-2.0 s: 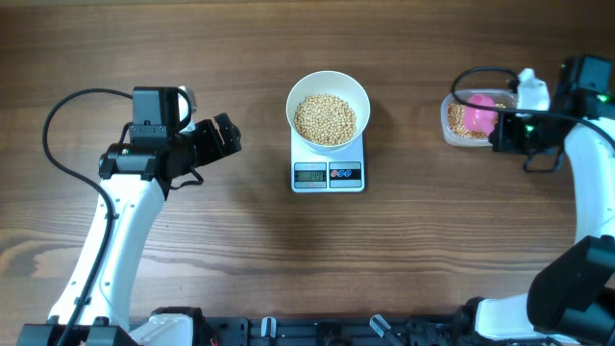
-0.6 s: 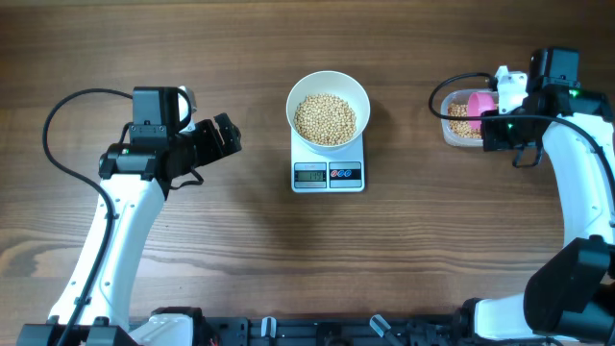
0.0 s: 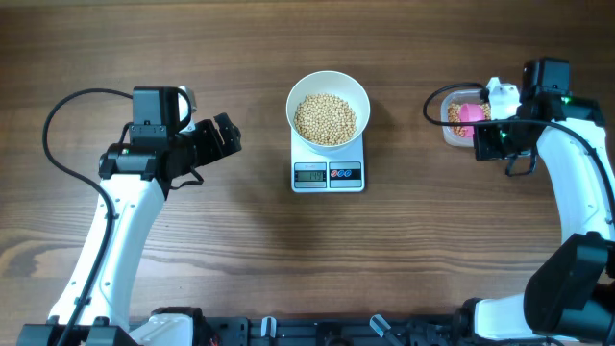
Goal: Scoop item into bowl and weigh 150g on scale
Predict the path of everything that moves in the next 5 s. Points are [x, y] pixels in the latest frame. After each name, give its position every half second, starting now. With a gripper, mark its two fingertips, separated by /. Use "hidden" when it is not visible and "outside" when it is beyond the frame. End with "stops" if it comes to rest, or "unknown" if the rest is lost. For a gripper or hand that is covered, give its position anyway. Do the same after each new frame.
pink plastic scoop: [476, 119] [471, 117] [480, 111] [493, 107] [479, 88] [412, 78] [365, 86] [348, 99] stops
robot's right gripper: [480, 146]/[480, 146] [477, 143]/[478, 143] [485, 136]/[486, 136] [507, 139]/[508, 139] [496, 116]/[497, 116] [427, 101]/[427, 101] [376, 120]/[376, 120] [371, 124]/[371, 124] [370, 125]/[370, 125] [371, 125]/[371, 125] [376, 123]/[376, 123]

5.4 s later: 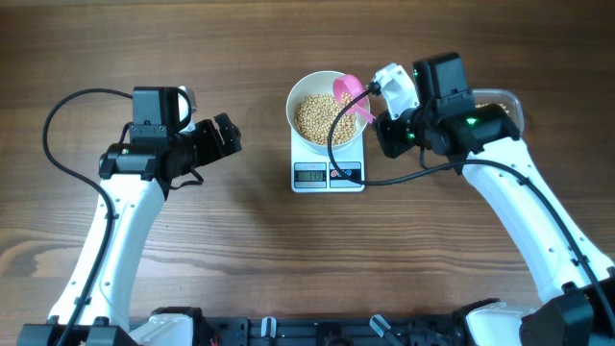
pink plastic scoop: [355, 99] [352, 100] [350, 101] [349, 97] [347, 96] [345, 97] stops
robot's right gripper: [376, 125]/[376, 125] [371, 128]/[372, 128] [371, 127]/[371, 127] [370, 125]/[371, 125] [368, 124]/[368, 123] [365, 124]/[365, 124] stops

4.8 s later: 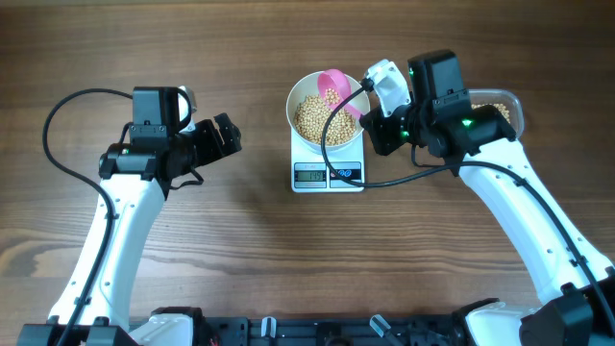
robot's left gripper: [197, 150]/[239, 133] [208, 137]/[248, 121] [250, 160]/[281, 156] [257, 178]/[293, 181] stops

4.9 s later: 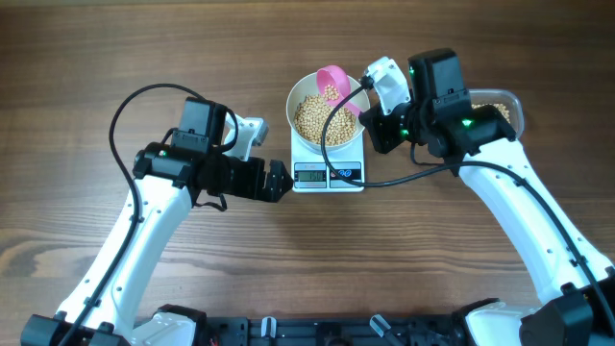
pink plastic scoop: [341, 91] [341, 91] [341, 91] [347, 85] [384, 70] [433, 85] [481, 99] [508, 110] [506, 111] [501, 109] [494, 109]
robot's right gripper: [363, 118]/[363, 118] [363, 118]/[363, 118] [363, 118]/[363, 118] [365, 112]/[366, 111] [412, 91]/[412, 91] [496, 85]/[496, 85] [512, 116]/[512, 116] [509, 140]/[510, 140] [513, 138]/[514, 138] [511, 134]/[512, 134] [494, 147]/[494, 147]

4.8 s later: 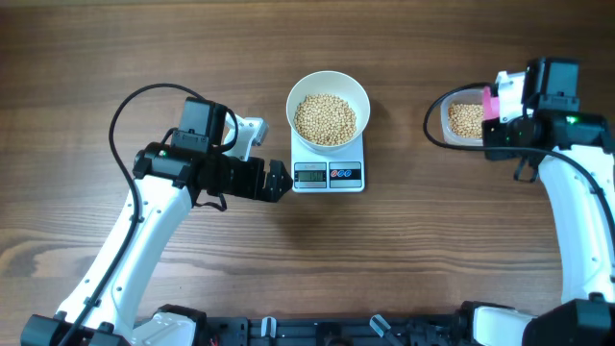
pink plastic scoop: [494, 110] [493, 109] [475, 85] [441, 86] [428, 117] [423, 141] [417, 157] [410, 168] [405, 176] stops
robot's right gripper: [500, 138]/[500, 138] [495, 141]/[495, 141] [486, 113]/[487, 113] [444, 108]/[445, 108] [431, 154]/[432, 155] [432, 162]/[432, 163] [414, 166]/[414, 166] [409, 162]/[424, 177] [413, 164]/[430, 180] [438, 158]/[464, 175] [445, 194]/[477, 209]

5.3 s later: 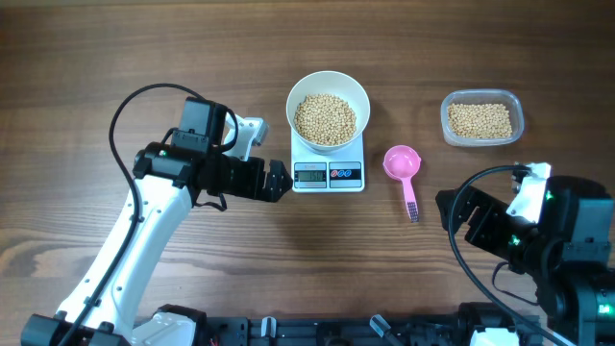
robot's right gripper: [440, 195]/[482, 216] [450, 192]/[493, 217] [455, 167]/[505, 175] [462, 169]/[515, 171] [457, 169]/[507, 170] [456, 173]/[507, 177] stops

